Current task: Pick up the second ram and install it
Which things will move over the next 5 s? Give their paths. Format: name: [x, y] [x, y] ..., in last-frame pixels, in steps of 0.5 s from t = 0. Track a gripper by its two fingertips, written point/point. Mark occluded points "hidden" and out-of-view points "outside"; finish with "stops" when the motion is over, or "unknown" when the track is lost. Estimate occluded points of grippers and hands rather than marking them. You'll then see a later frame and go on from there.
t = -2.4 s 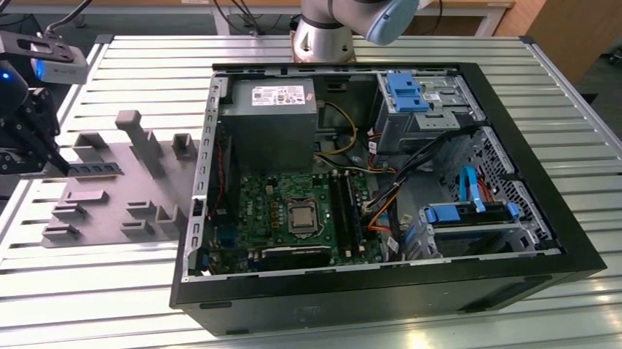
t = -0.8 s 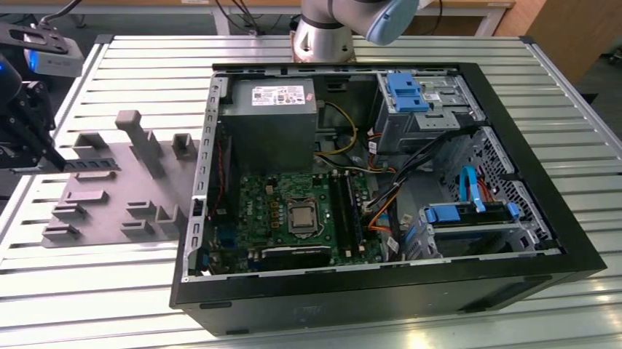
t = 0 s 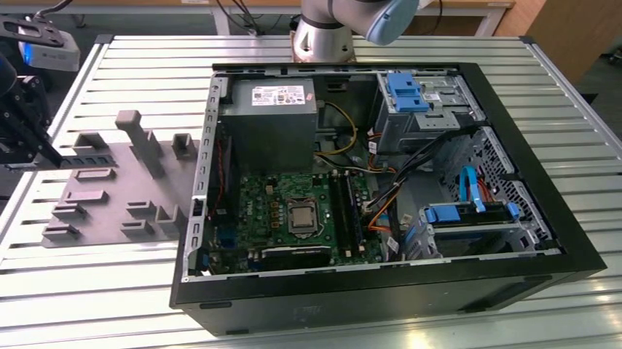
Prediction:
blue RAM stick: [62, 163] [60, 161] [59, 160] [57, 158] [55, 156] [53, 154] [51, 152] [50, 150] [48, 148] [46, 146] [44, 145]
gripper: [60, 174]/[59, 177] [58, 172]/[57, 175] [57, 171]/[55, 174] [55, 170]/[54, 172] [54, 168]/[53, 171] [52, 166]/[51, 169] [50, 165]/[49, 167] [49, 163]/[47, 166] [47, 162]/[46, 164] stops

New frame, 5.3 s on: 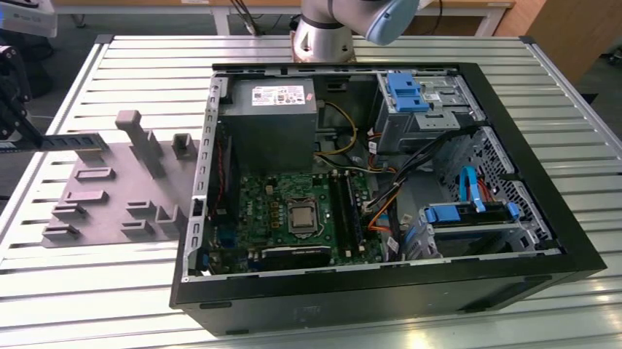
blue RAM stick: [43, 143] [41, 142] [39, 140] [37, 139] [36, 137] [34, 136] [32, 135] [30, 133] [28, 131] [26, 128] [24, 127]
gripper: [42, 157]/[41, 160] [40, 155]/[39, 158] [39, 153]/[37, 156] [37, 152]/[36, 155] [36, 151]/[35, 154] [35, 150]/[33, 152] [33, 148]/[32, 151] [32, 147]/[31, 150] [31, 146]/[29, 148] stops

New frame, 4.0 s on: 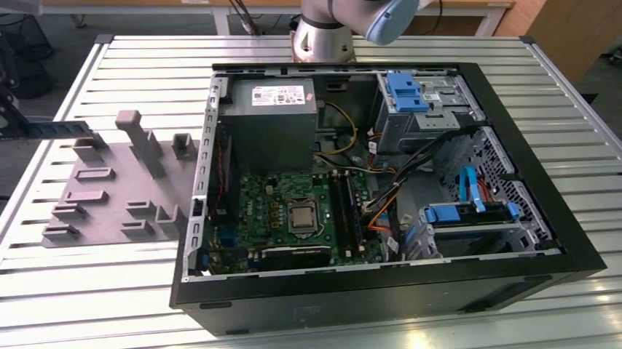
blue RAM stick: [28, 131] [26, 128] [24, 127] [22, 125] [21, 124] [19, 121] [17, 119] [16, 117] [14, 116] [12, 114] [10, 111]
gripper: [31, 146]/[29, 148] [29, 144]/[27, 147] [27, 142]/[26, 145] [26, 141]/[24, 144] [24, 139]/[22, 142] [22, 137]/[21, 140] [20, 136]/[19, 138] [19, 134]/[17, 137] [17, 132]/[16, 135] stops

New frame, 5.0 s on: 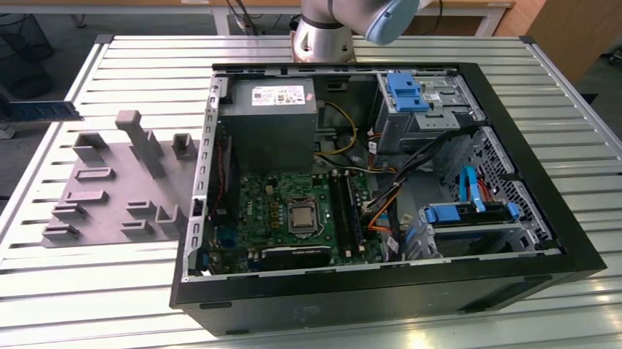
blue RAM stick: [10, 111] [8, 110] [7, 108] [5, 107] [4, 105] [2, 103] [1, 102] [1, 101] [3, 101] [6, 101] [9, 101]
gripper: [14, 129]/[12, 132] [12, 127]/[10, 130] [11, 126]/[9, 129] [9, 125]/[8, 128] [8, 123]/[6, 126] [7, 122]/[5, 125] [5, 120]/[3, 123] [4, 120]/[3, 123] [7, 120]/[5, 123] [11, 120]/[9, 123] [15, 120]/[13, 122]

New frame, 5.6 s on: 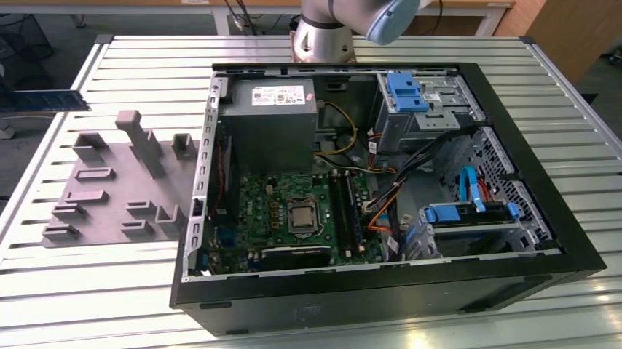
blue RAM stick: [15, 101] [17, 101] [19, 101] [21, 101] [23, 101] [25, 101] [29, 101] [34, 101] [40, 101] [46, 101] [51, 101]
gripper: [18, 119]/[17, 122] [21, 119]/[20, 122] [23, 119]/[21, 122] [24, 119]/[23, 122] [26, 119]/[25, 122] [28, 119]/[26, 122] [31, 119]/[29, 122] [35, 119]/[33, 122] [42, 119]/[40, 122] [48, 119]/[47, 122] [52, 119]/[51, 121]

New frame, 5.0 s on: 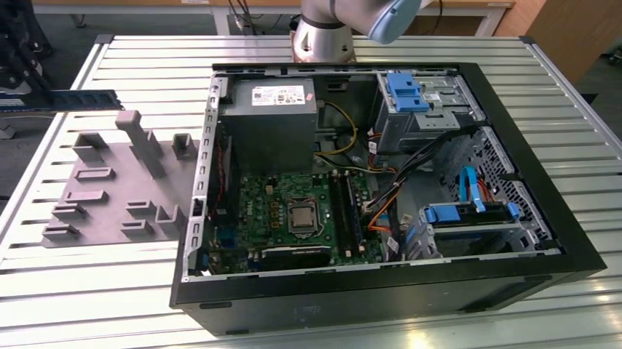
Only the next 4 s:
blue RAM stick: [51, 101] [55, 101] [59, 101] [62, 101] [65, 101] [68, 101] [71, 101] [75, 101] [79, 101]
gripper: [52, 119]/[51, 121] [57, 118]/[56, 121] [62, 118]/[60, 121] [65, 118]/[64, 121] [68, 118]/[66, 121] [70, 118]/[69, 121] [73, 118]/[71, 121] [76, 118]/[75, 121] [80, 118]/[79, 121]

